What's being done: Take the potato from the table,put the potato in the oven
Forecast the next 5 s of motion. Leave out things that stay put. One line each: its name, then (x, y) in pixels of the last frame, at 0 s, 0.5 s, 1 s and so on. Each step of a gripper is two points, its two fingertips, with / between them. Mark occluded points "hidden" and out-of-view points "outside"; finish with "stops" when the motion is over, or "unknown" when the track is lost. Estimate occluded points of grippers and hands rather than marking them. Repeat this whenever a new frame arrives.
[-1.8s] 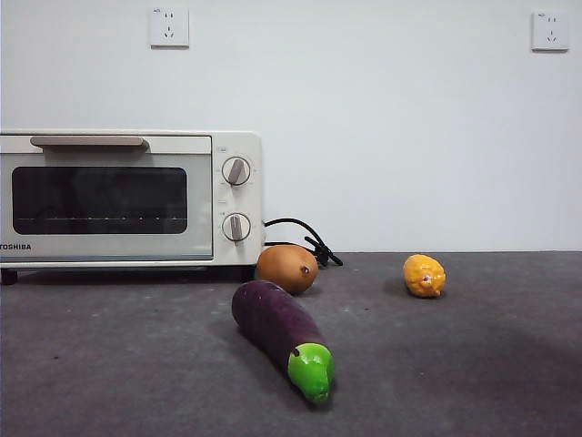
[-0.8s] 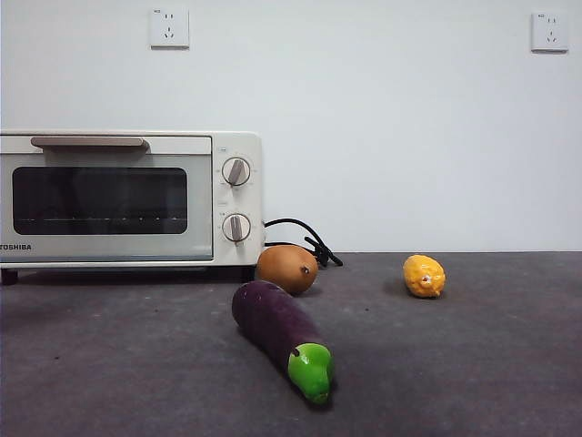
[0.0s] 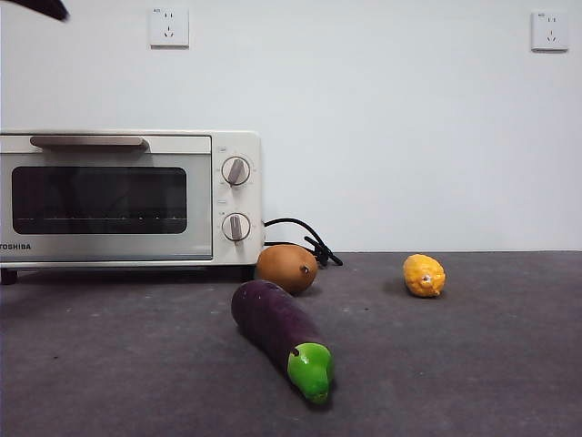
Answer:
oven door with glass window: (105, 198) (105, 198) (105, 198) (105, 198) (105, 198) (105, 198) (104, 198) (103, 200) (100, 215) (96, 240) (95, 257)
left gripper: (65, 20)/(68, 17) (82, 79)/(85, 76) (76, 111)/(78, 108) (69, 129)/(72, 127) (63, 137)/(66, 135) (59, 138)/(63, 137) (59, 142)/(62, 140) (50, 152)/(54, 150) (34, 190)/(38, 188) (15, 252)/(20, 251) (14, 283)/(20, 280)

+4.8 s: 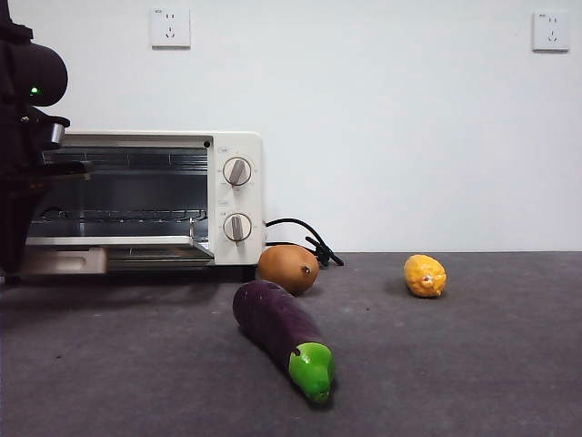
brown potato: (287, 269) (287, 269) (287, 269) (287, 269) (287, 269) (287, 269) (287, 269) (287, 269) (287, 269) (287, 269) (279, 247)
oven door with glass window: (95, 251) (95, 264) (95, 269) stops
left gripper: (12, 275)/(17, 273) (17, 292)/(23, 290) (15, 302)/(21, 300) (55, 203)/(63, 200) (57, 36)/(66, 33) outside outside outside outside outside outside
right gripper: outside outside outside outside outside (240, 10)/(313, 26) (232, 69)/(316, 107) (265, 193)/(336, 200) (256, 240)/(321, 246) (256, 261)/(319, 264) (256, 250)/(308, 250)

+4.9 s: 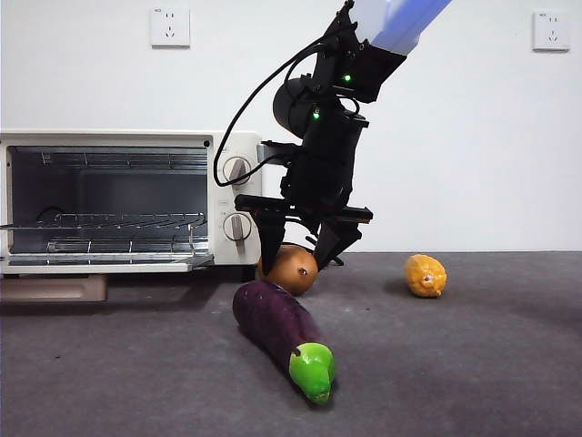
brown potato: (287, 269) (245, 157) (147, 76) (101, 113) (109, 174) (134, 182) (148, 184) (151, 185) (153, 187) (155, 200) (157, 200)
right gripper: (266, 275)/(316, 271) (219, 152)/(277, 166) (115, 66)/(180, 95) (70, 108)/(132, 131) (81, 173)/(138, 188) (108, 182)/(160, 196) (122, 185)/(171, 199) (125, 185)/(174, 199) (125, 186)/(177, 201) (106, 183)/(180, 206) (101, 170)/(180, 198)

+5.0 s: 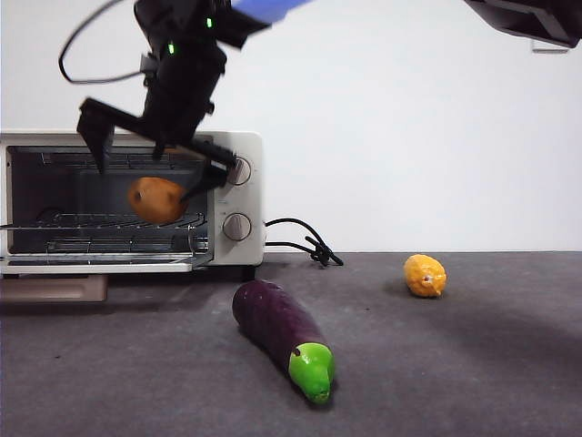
right gripper: (102, 174)/(180, 202) (91, 81)/(185, 109) (65, 9)/(125, 31) outside outside outside outside outside outside outside outside

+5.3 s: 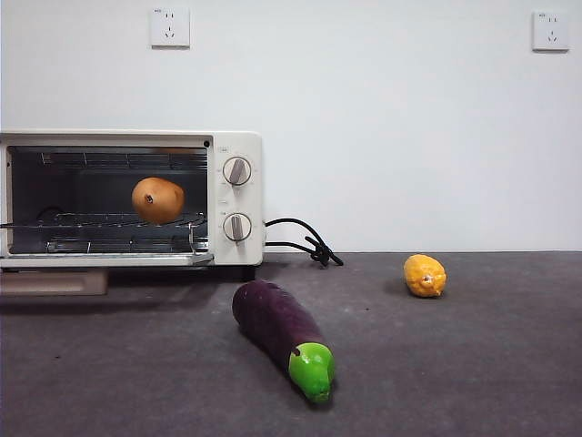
brown potato: (158, 200) (162, 191) (164, 188) (167, 191) (172, 195) stops
oven door with glass window: (95, 265) (97, 231) (99, 215) (102, 201) (105, 198) stops

